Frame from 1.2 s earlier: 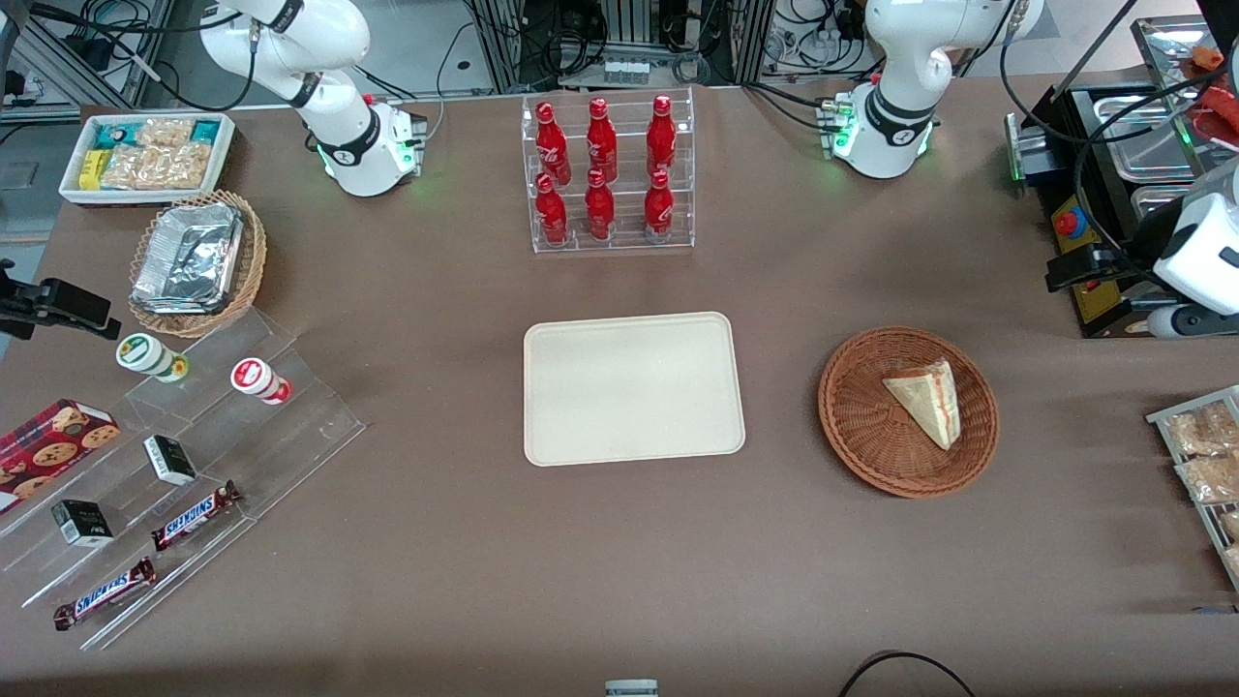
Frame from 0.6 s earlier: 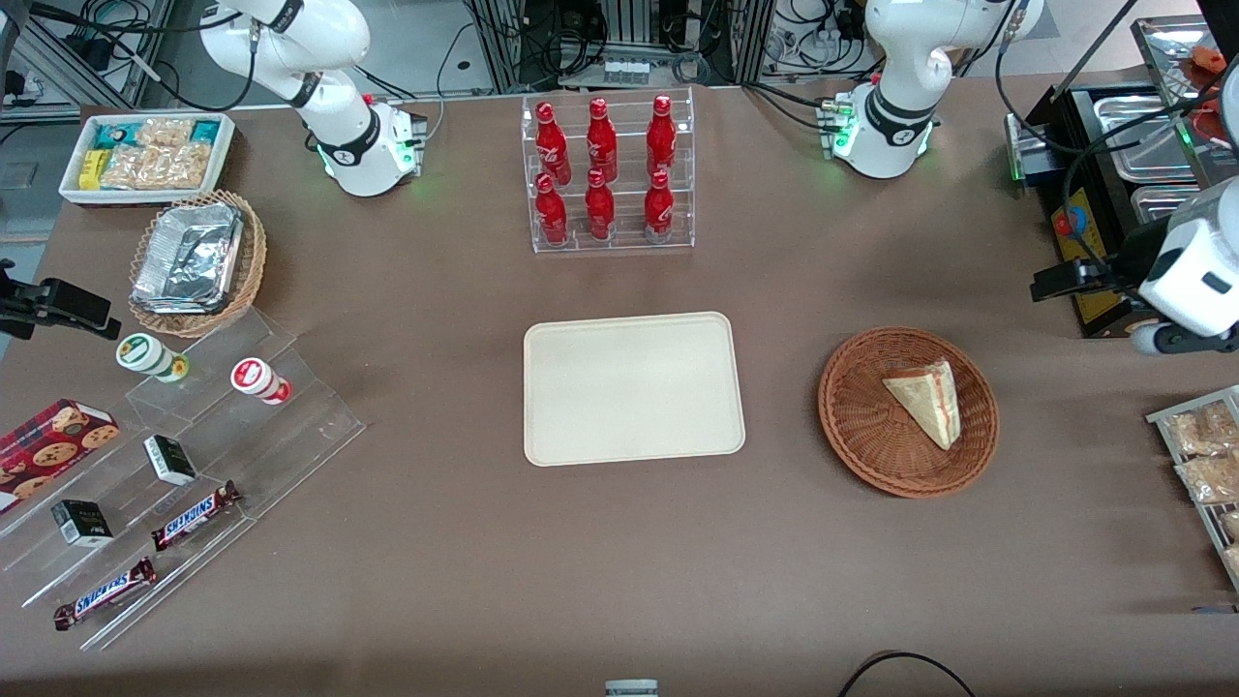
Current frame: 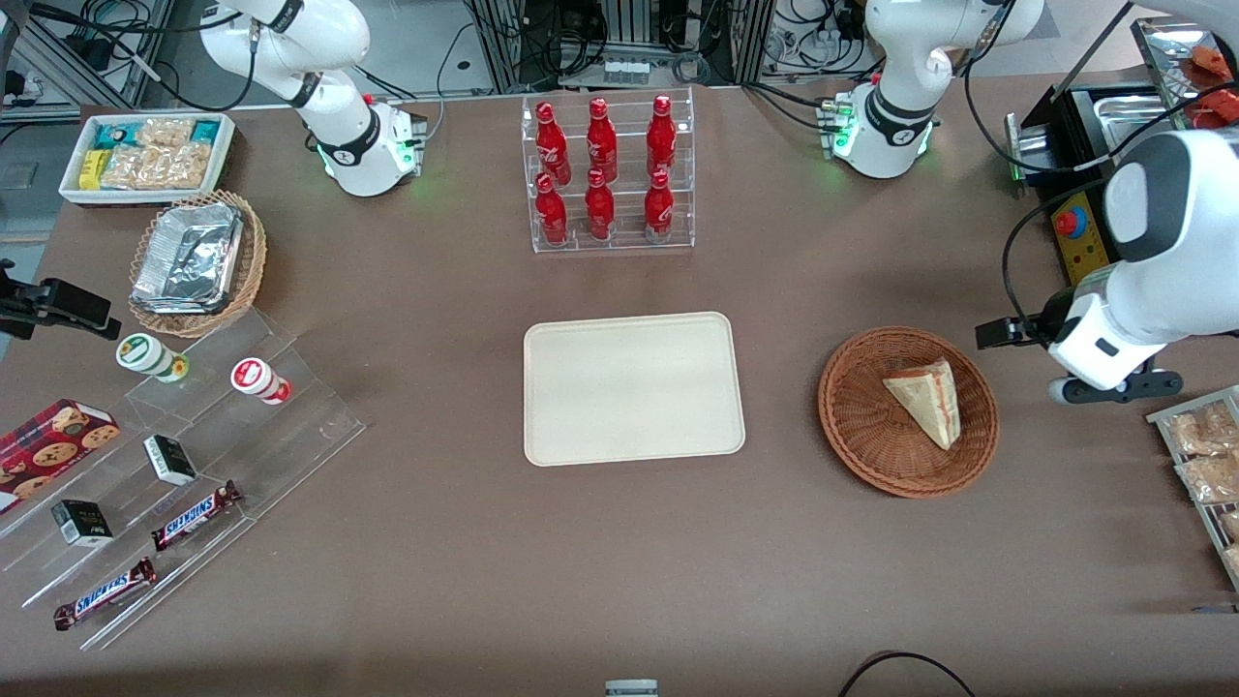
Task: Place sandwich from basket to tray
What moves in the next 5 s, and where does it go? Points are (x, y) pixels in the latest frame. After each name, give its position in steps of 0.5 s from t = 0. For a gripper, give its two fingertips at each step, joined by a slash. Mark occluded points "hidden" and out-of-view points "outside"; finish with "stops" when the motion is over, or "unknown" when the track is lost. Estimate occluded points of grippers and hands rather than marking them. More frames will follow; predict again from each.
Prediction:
triangular sandwich: (927, 399) (927, 399) (927, 399) (927, 399) (927, 399) (927, 399) (929, 397) (877, 395) (799, 392) (720, 389) (684, 392)
gripper: (982, 342)/(1046, 335) (957, 363)/(1015, 356) (949, 386)/(995, 359) (937, 392)/(976, 359) (928, 395)/(965, 362) (917, 397)/(951, 363) (916, 392)/(938, 371) (920, 371)/(929, 366) (829, 353)/(838, 351) (721, 358)/(731, 357) (654, 370)/(663, 368)

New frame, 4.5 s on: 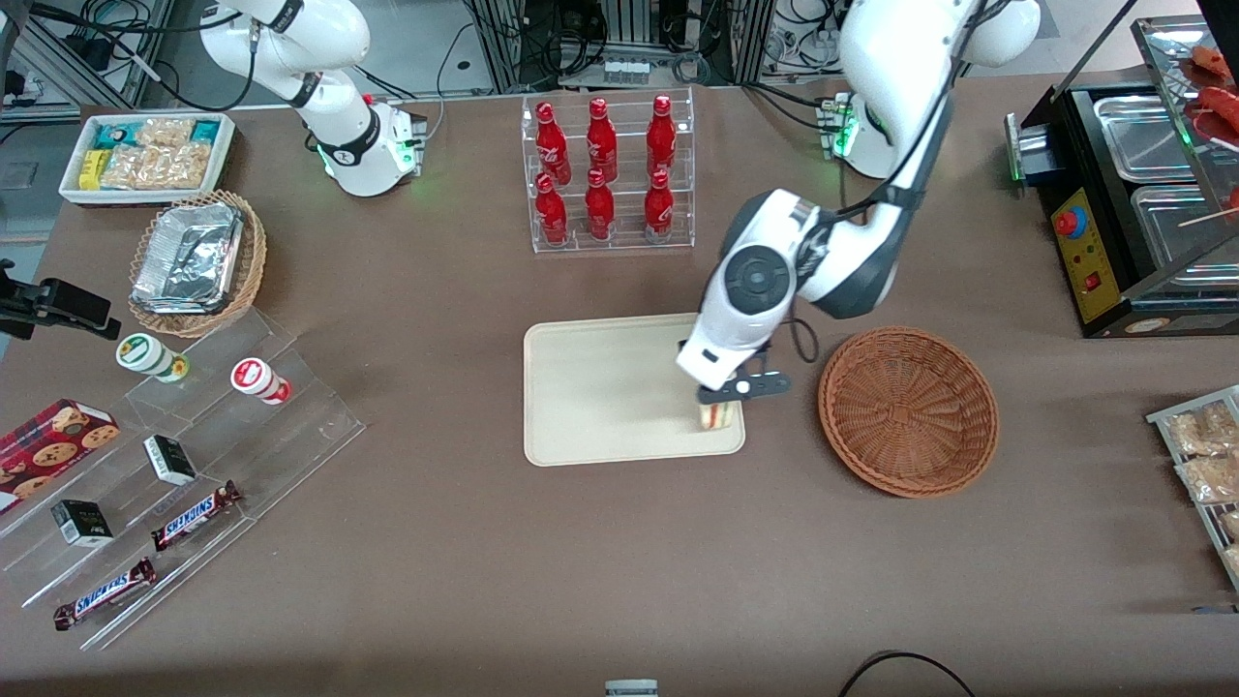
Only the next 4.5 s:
triangular sandwich: (714, 389) (682, 392) (650, 395) stops
gripper: (714, 360)/(724, 358) (651, 370)/(660, 368) (638, 370)/(646, 368) (632, 374)/(651, 368) (606, 371)/(658, 356) (650, 358)/(708, 343) (767, 367)/(829, 352) (869, 343)/(936, 337) (951, 285)/(1025, 285) unknown

